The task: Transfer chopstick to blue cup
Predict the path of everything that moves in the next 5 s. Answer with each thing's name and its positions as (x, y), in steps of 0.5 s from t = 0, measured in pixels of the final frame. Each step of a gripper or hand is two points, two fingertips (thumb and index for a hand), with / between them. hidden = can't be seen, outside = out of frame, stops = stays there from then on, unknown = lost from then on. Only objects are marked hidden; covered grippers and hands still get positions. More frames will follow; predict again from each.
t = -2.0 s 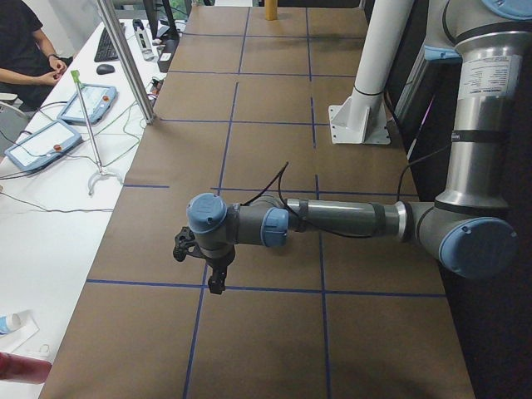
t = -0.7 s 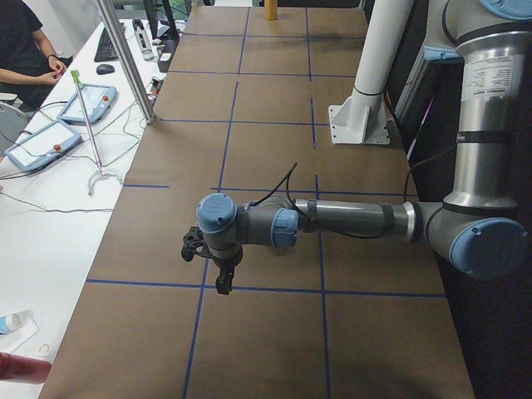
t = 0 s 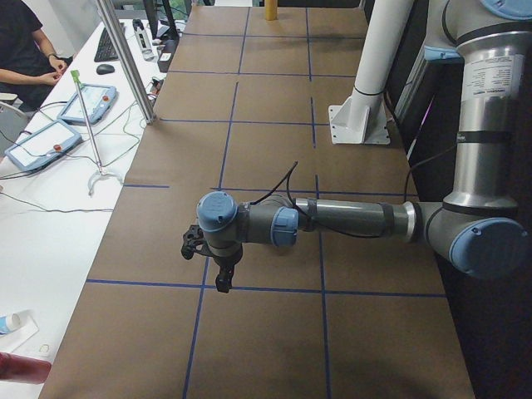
blue cup: hidden hidden (254, 220) (255, 220) (256, 218) (250, 203) (245, 188) (249, 165) (254, 141) (260, 117) (261, 112)
hand on the left: (56, 70)/(61, 74) outside outside outside (2, 85)/(3, 92) stops
hand on the right: (56, 72)/(61, 76) (56, 73)/(61, 76) (55, 73)/(61, 76) (49, 74)/(55, 78) (42, 74)/(48, 81) (42, 77)/(49, 83) (42, 79)/(49, 85) stops
robot's left gripper: (229, 286)/(237, 257) (230, 269)/(236, 242) (232, 246)/(236, 221) (240, 234)/(243, 211) (249, 231)/(253, 209) (254, 229)/(255, 219) (246, 199)/(246, 198) (255, 142)/(255, 141) (263, 115)/(263, 114) stops

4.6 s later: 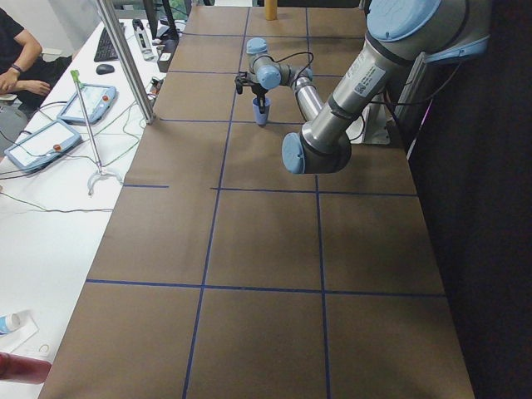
robot's left gripper: (263, 114)/(263, 113) (264, 116)/(263, 115) (264, 117)/(263, 108) (260, 117)/(259, 100) (255, 130)/(254, 113) (254, 136)/(254, 119) stops
robot's right gripper: (261, 5)/outside (261, 5)/outside (261, 5)/outside (261, 5)/outside outside outside outside outside outside outside outside

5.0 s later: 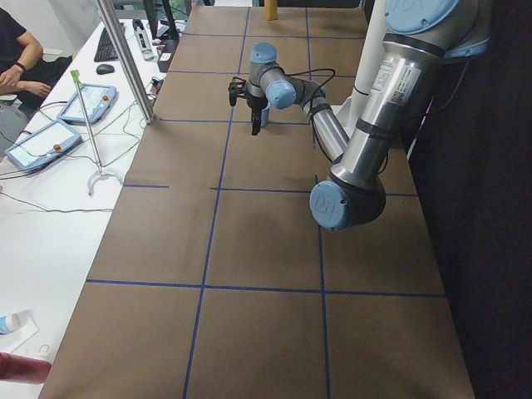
pink chopstick: hidden hidden hidden hidden hidden hidden hidden hidden (238, 47) (248, 65) hidden
robot's right gripper: outside outside outside outside outside outside outside (221, 11)/(222, 11) (236, 34)/(236, 34) (248, 56)/(249, 56) (253, 68)/(253, 68)

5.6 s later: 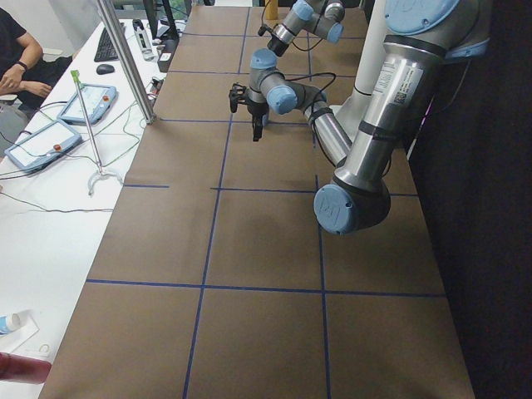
robot's left gripper: (256, 141)/(255, 124) (256, 144)/(255, 127) (256, 163)/(257, 146) (250, 182)/(256, 164) (241, 212)/(251, 190) (237, 247)/(249, 222) (243, 264)/(254, 238) (247, 278)/(254, 251) (247, 279)/(252, 250) (248, 274)/(251, 245) (248, 271)/(251, 242)
robot's right gripper: (256, 78)/(257, 77) (255, 74)/(257, 69) (247, 57)/(249, 51) (242, 35)/(243, 28) (247, 12)/(245, 4) outside outside outside (268, 3)/outside (267, 5)/outside (274, 3)/outside

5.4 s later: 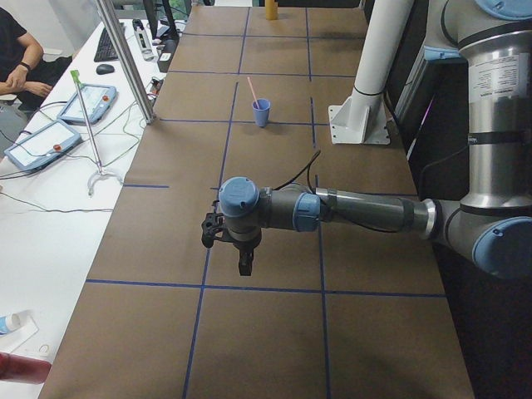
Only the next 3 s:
hand on the left: (8, 81)/(10, 90) (8, 82)/(10, 91) (8, 82)/(10, 91) (8, 82)/(10, 91) (8, 82)/(11, 91) (13, 88)/(15, 96) (19, 95)/(20, 102)
hand on the right: (45, 84)/(52, 90) (45, 84)/(52, 90) (45, 84)/(52, 90) (45, 84)/(52, 90) (45, 84)/(52, 90) (49, 71)/(58, 73) (55, 55)/(64, 53)
robot's left gripper: (249, 270)/(252, 241) (250, 272)/(253, 243) (252, 272)/(255, 243) (255, 275)/(258, 245) (257, 276)/(259, 246) (259, 276)/(261, 247) (263, 280)/(264, 250)

